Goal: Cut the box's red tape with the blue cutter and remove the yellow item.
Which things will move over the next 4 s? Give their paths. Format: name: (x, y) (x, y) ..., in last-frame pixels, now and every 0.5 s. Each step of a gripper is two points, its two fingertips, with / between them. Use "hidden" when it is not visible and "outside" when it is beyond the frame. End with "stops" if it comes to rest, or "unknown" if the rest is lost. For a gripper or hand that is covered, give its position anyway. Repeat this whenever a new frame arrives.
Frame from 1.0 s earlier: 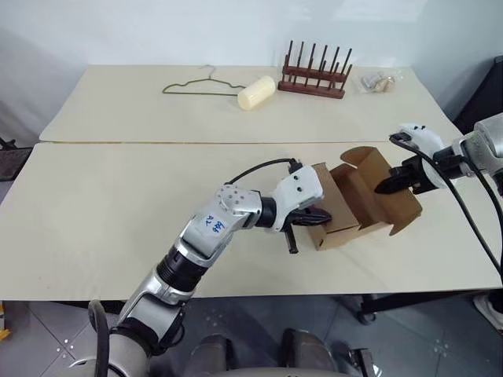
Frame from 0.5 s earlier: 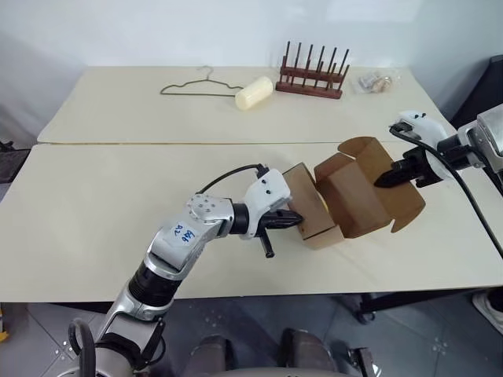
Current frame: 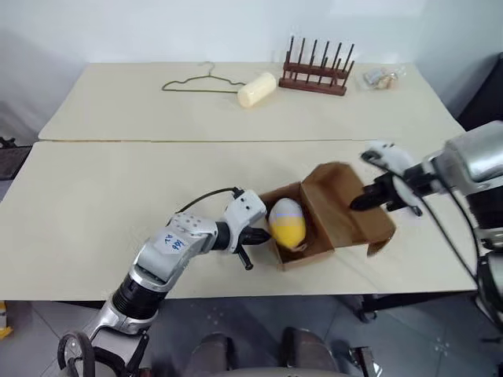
brown cardboard box: (324, 217) (319, 214) (314, 210) (310, 207) (314, 208) (318, 209) (318, 209) (313, 208) (307, 207)
yellow and white plush toy: (287, 223) (288, 223) (281, 222) (275, 221) (278, 221) (280, 221) (253, 217) (182, 211) (111, 205)
left gripper: (271, 236)/(269, 233) (228, 244)/(220, 234) (173, 256)/(157, 238) (149, 261)/(130, 232) (204, 250)/(190, 223) (260, 238)/(251, 214) (255, 228)/(245, 207) (187, 219)/(171, 204) (119, 210)/(96, 202)
right gripper: (350, 208)/(351, 205) (349, 213)/(350, 197) (358, 213)/(360, 183) (362, 228)/(362, 181) (358, 232)/(361, 185) (354, 236)/(359, 189) (341, 237)/(345, 191) (312, 239)/(312, 192) (282, 240)/(279, 193)

